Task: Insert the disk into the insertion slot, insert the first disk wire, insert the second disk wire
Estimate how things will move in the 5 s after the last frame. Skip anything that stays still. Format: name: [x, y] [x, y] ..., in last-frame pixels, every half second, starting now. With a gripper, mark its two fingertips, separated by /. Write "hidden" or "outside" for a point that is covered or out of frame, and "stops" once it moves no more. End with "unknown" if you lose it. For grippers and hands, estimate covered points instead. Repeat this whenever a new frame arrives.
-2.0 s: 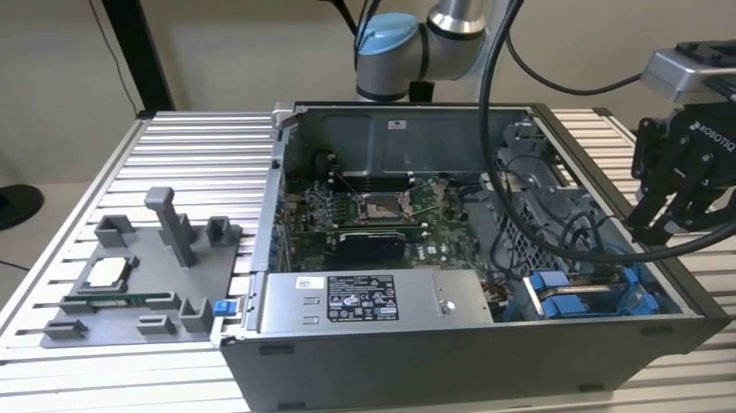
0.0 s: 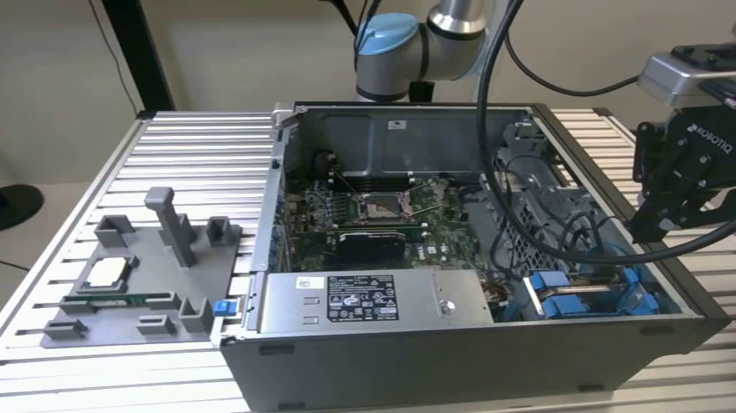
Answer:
black disk cable: [587, 233] [587, 232] [587, 232] [587, 232] [583, 231] [579, 229] [575, 228] [571, 228] [567, 227] stops
gripper: [623, 195]/[679, 257] [623, 195]/[679, 257] [641, 233]/[641, 233] [641, 233]/[641, 233] [638, 232]/[638, 232] [625, 230]/[625, 230] [611, 229]/[611, 229] [595, 229]/[595, 229] [590, 232]/[590, 232] stops

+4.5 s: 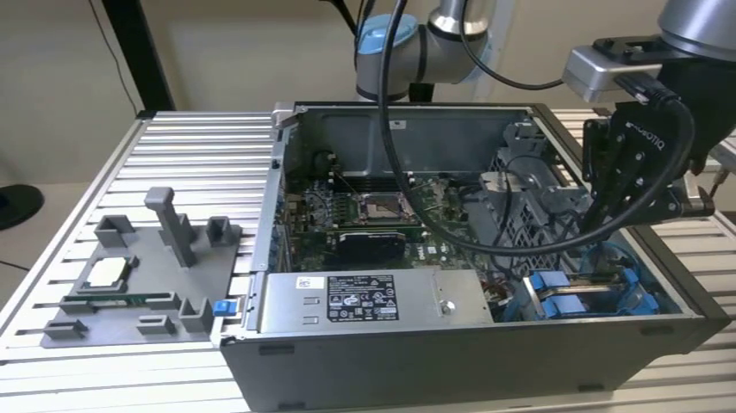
gripper: [591, 233]/[591, 233] [591, 235]/[591, 235] [591, 241]/[591, 241] [590, 248]/[590, 248] [590, 256]/[590, 256] [590, 263]/[590, 263] [587, 262]/[587, 262] [585, 261]/[585, 261] [588, 262]/[588, 262] stops

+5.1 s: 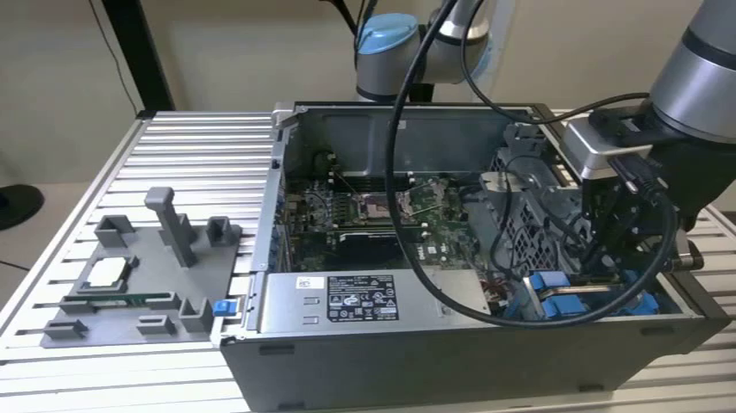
gripper: [590, 265]/[590, 265] [590, 265]/[590, 265] [589, 266]/[589, 266] [590, 266]/[590, 266] [590, 266]/[590, 266] [588, 269]/[588, 269] [571, 233]/[613, 302] [571, 234]/[613, 302] [574, 228]/[617, 297] [581, 217]/[626, 287] [589, 204]/[638, 274]

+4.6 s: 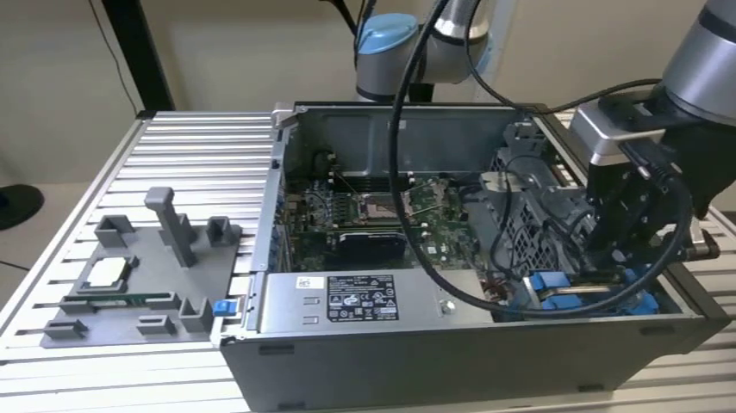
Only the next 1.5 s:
gripper: [582, 214]/[629, 284] [591, 201]/[641, 272] [595, 194]/[647, 265] [595, 194]/[647, 265]

